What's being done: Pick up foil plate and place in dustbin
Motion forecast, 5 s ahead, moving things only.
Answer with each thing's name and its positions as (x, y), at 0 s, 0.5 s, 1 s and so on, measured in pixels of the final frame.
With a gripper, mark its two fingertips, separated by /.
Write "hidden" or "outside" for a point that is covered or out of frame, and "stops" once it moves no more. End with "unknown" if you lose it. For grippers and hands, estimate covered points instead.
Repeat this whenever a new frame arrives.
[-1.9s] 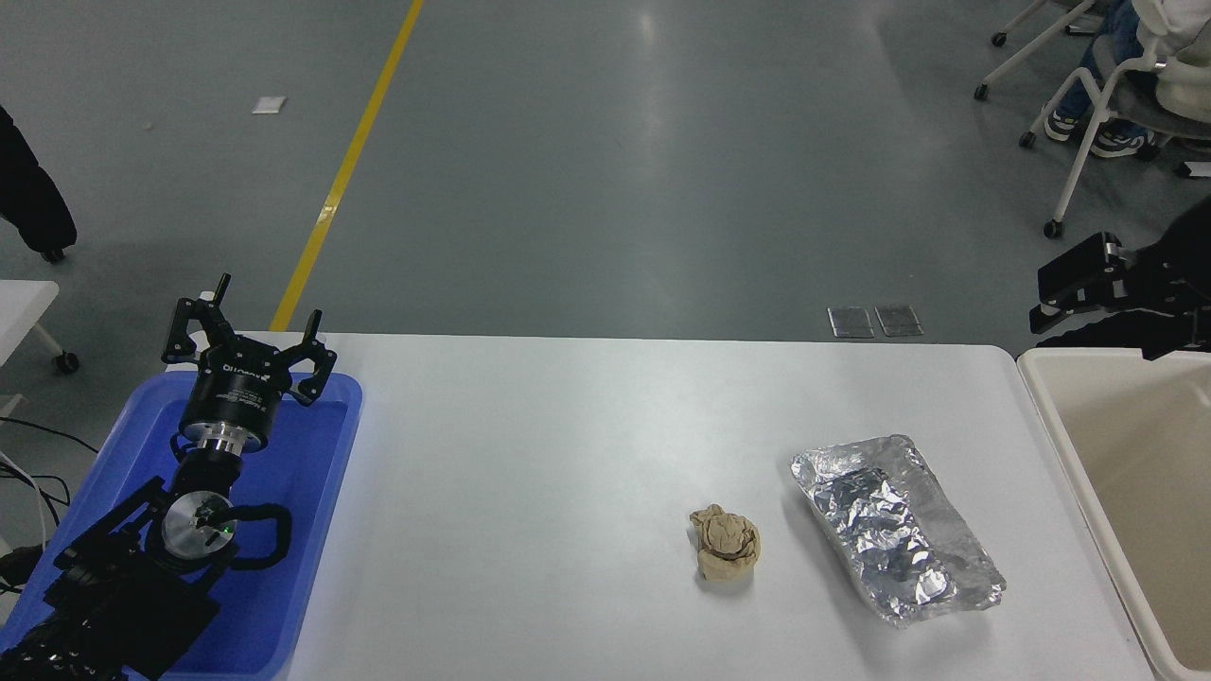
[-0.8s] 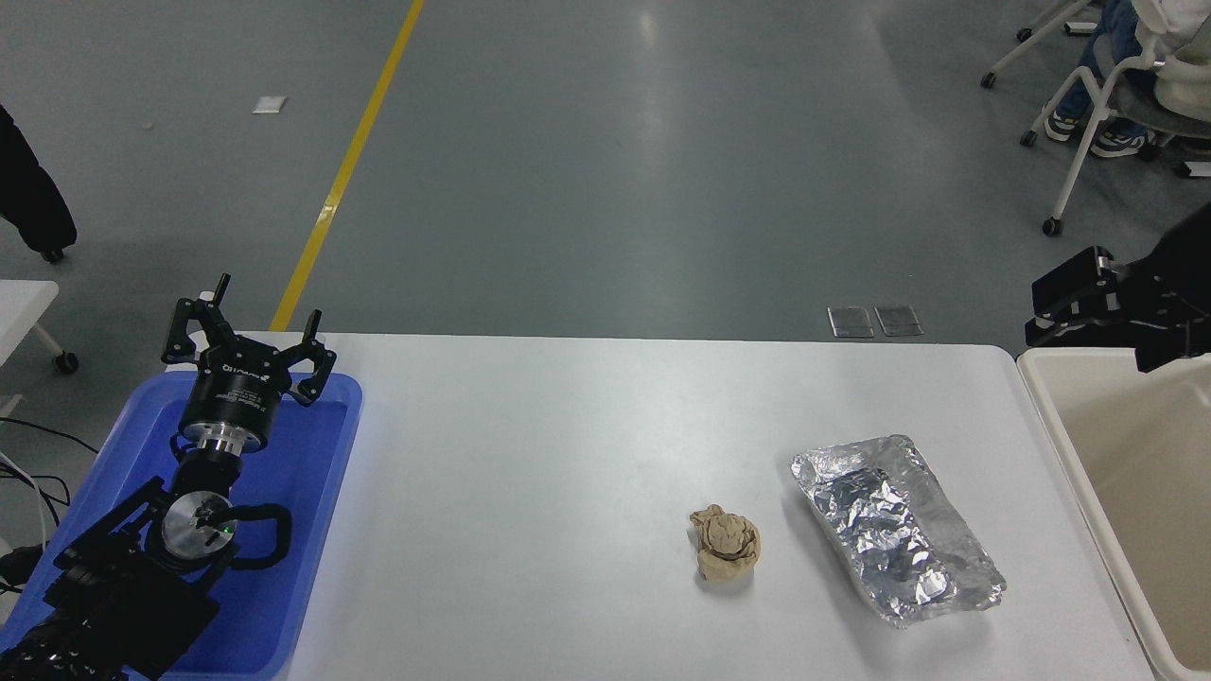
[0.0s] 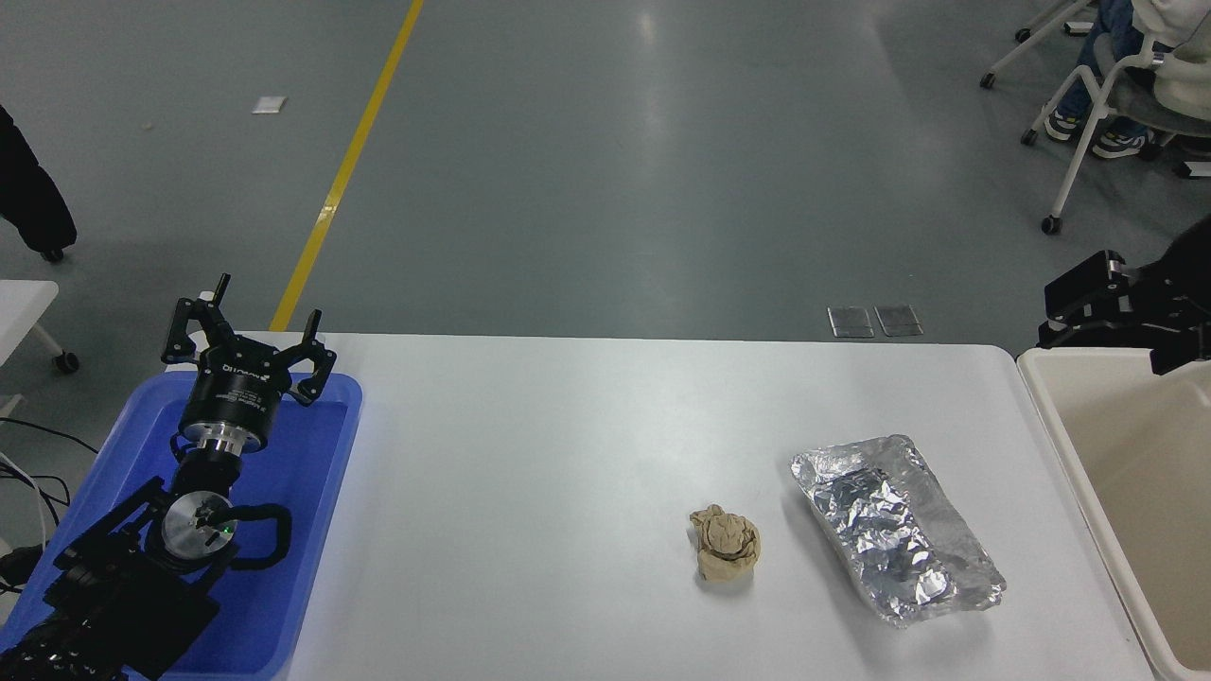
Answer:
robot's right gripper: (1057, 339)/(1164, 362) (1060, 328)/(1167, 352) (1050, 341)/(1153, 366) (1012, 382)/(1106, 411) (996, 446)/(1087, 459) (955, 481)/(1038, 480) (929, 503)/(1006, 499) (921, 508)/(996, 508) (922, 517)/(990, 518) (931, 530)/(955, 531) (943, 533)/(943, 533)

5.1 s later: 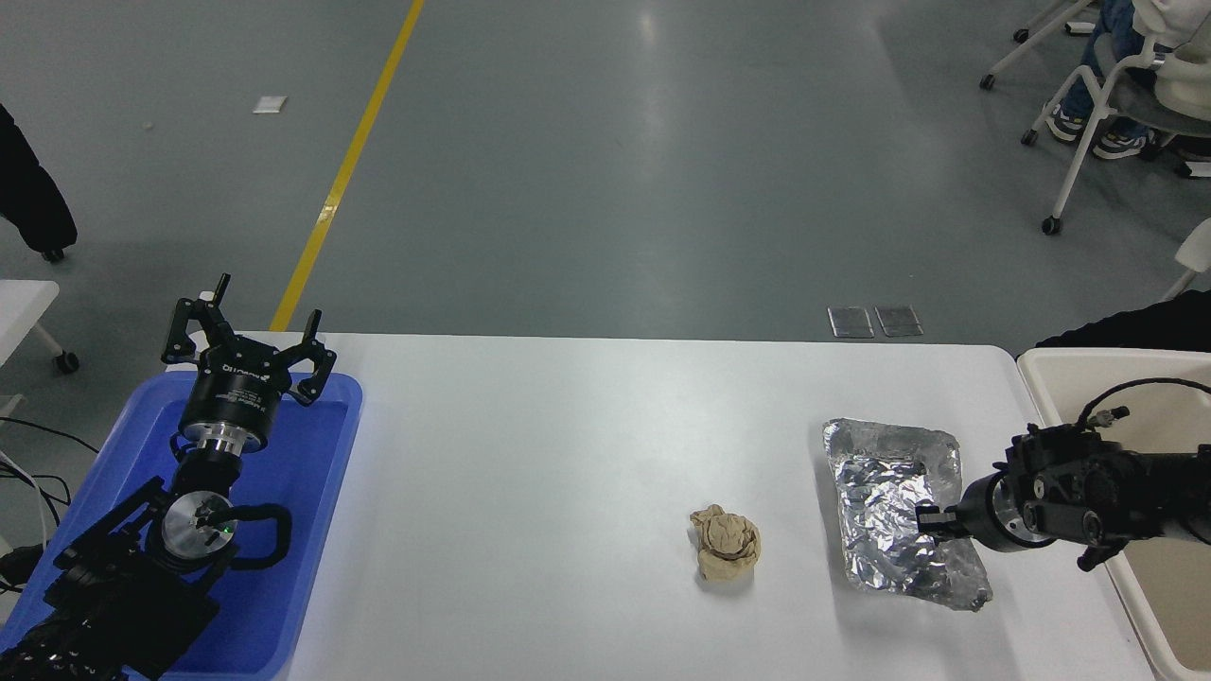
crumpled aluminum foil tray: (901, 511) (903, 473) (958, 379) (1022, 302) (1065, 257) (1159, 272) (1209, 302) (1209, 394) (1209, 460) (1205, 480) hidden
robot's right gripper: (943, 531)/(943, 531) (952, 485)/(952, 485) (1012, 400)/(1012, 400) (1091, 314)/(1091, 314) (1120, 296)/(1120, 296) outside outside outside outside outside outside

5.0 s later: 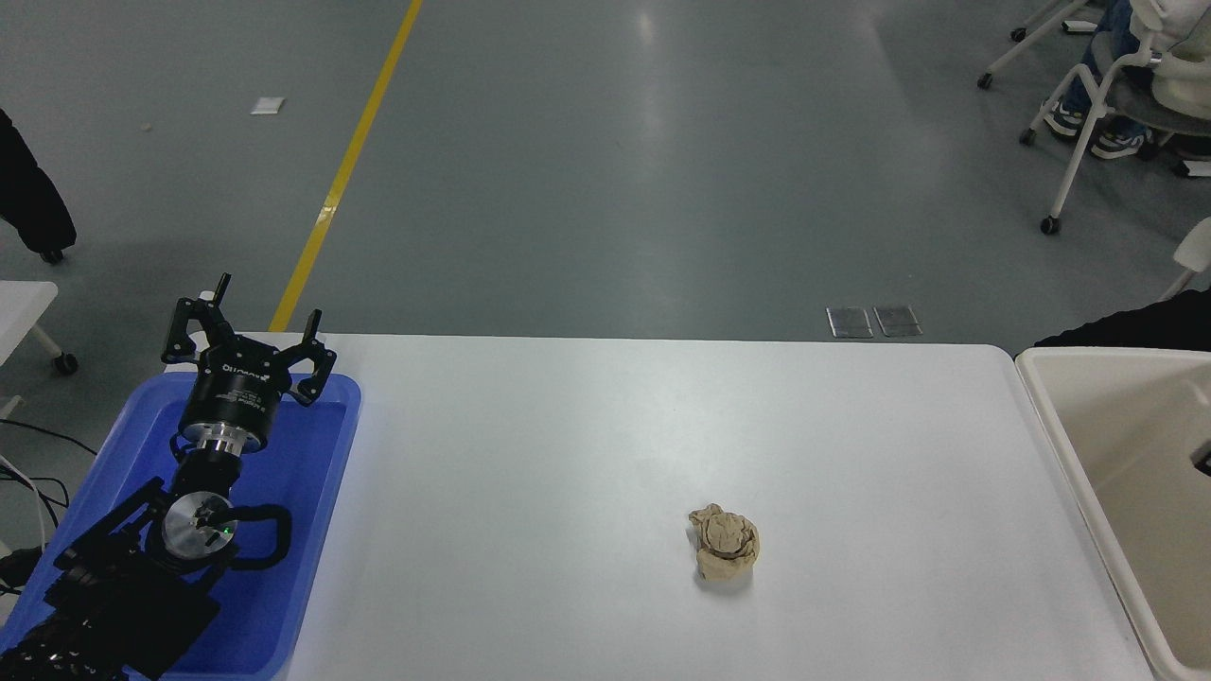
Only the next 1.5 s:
robot's right gripper: outside (1074, 285)/(1157, 314) (982, 238)/(1064, 258) (1012, 304)/(1109, 327)

